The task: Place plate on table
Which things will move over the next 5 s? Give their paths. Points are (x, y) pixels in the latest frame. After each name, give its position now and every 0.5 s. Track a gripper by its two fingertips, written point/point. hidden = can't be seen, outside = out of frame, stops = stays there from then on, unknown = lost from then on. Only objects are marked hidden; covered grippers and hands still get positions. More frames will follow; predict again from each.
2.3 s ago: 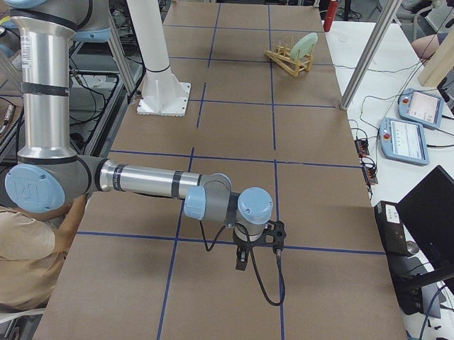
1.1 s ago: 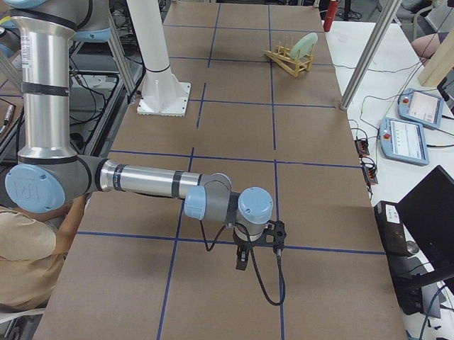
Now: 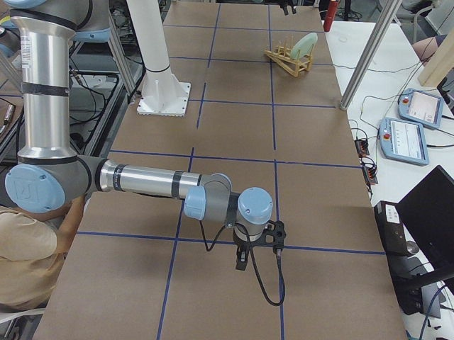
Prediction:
pale green plate: (304, 47) (304, 47) (304, 47) (304, 47) (304, 47) (303, 41) (303, 31) (293, 32) (270, 49) (250, 64) (239, 72)
right gripper: (287, 15)/(295, 13) (293, 23)/(303, 19) (300, 31)/(311, 24) (305, 35)/(314, 29) (309, 36)/(313, 33) (310, 30)/(312, 27) (309, 19)/(312, 17) (301, 22)/(303, 20) (279, 48)/(281, 45) (260, 69)/(261, 66) (248, 80)/(249, 77)

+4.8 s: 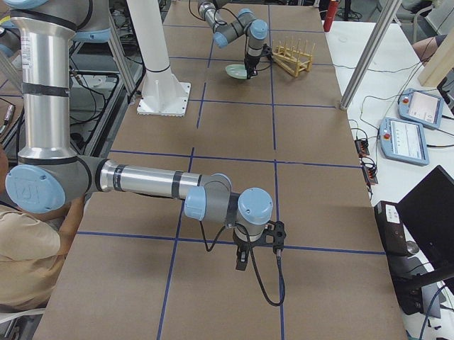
right gripper: (248, 79)/(250, 76) (247, 81)/(248, 78) (245, 84)/(246, 80) (253, 69)/(254, 65) (269, 38)/(270, 34) (280, 17)/(281, 13) outside outside outside outside outside

